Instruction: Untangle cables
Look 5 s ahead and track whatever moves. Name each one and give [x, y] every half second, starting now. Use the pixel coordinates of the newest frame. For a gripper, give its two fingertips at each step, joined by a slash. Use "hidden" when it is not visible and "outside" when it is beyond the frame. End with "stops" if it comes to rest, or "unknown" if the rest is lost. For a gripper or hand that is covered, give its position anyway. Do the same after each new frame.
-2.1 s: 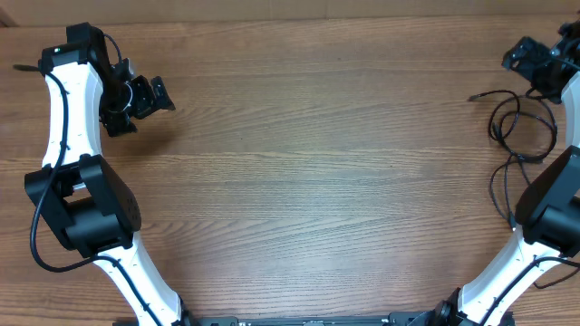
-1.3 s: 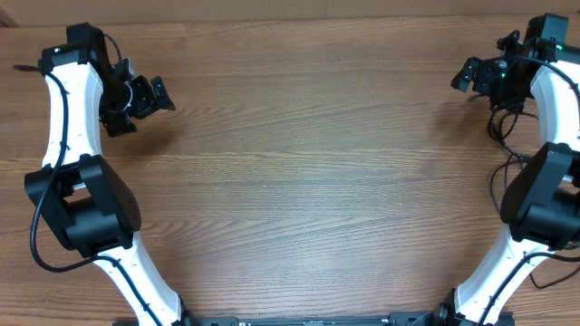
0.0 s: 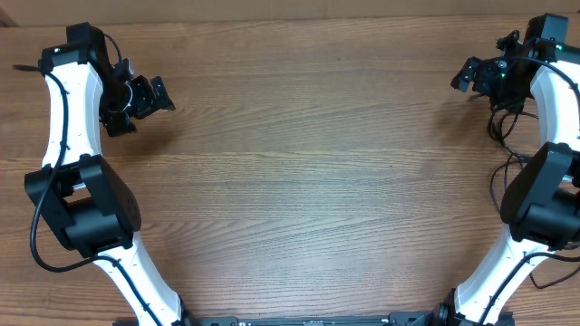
robot's left gripper: [139, 129]/[174, 108] [139, 129]/[174, 108] [138, 127]/[174, 106] [140, 81]/[191, 69] [121, 86]/[181, 77] [137, 108]/[191, 98] [137, 108]/[191, 98] [145, 132]/[197, 122] [180, 147]/[222, 146] [187, 183]/[228, 187] [164, 197]/[209, 194]

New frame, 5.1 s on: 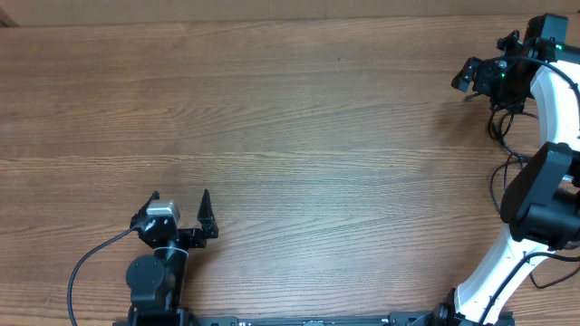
robot's right gripper: [454, 85]/[491, 100] [454, 85]/[491, 100] [454, 85]/[490, 100] [454, 85]/[490, 100] [454, 85]/[491, 100] [454, 85]/[491, 100] [454, 85]/[491, 100] [454, 85]/[491, 100] [454, 85]/[491, 100] [458, 80]/[496, 95] [496, 39]/[545, 53]

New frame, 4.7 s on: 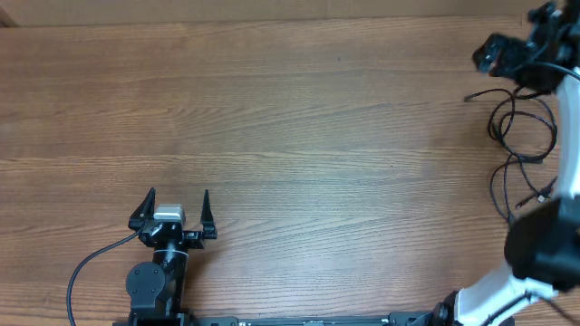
robot's right gripper: [475, 58]/[517, 73] [508, 32]/[561, 45] [541, 30]/outside [509, 64]/[567, 77] [469, 122]/[516, 136] [449, 133]/[497, 142] [423, 137]/[469, 138] [411, 165]/[453, 163] [408, 177]/[452, 172] [409, 183]/[454, 177] [416, 186]/[463, 178]

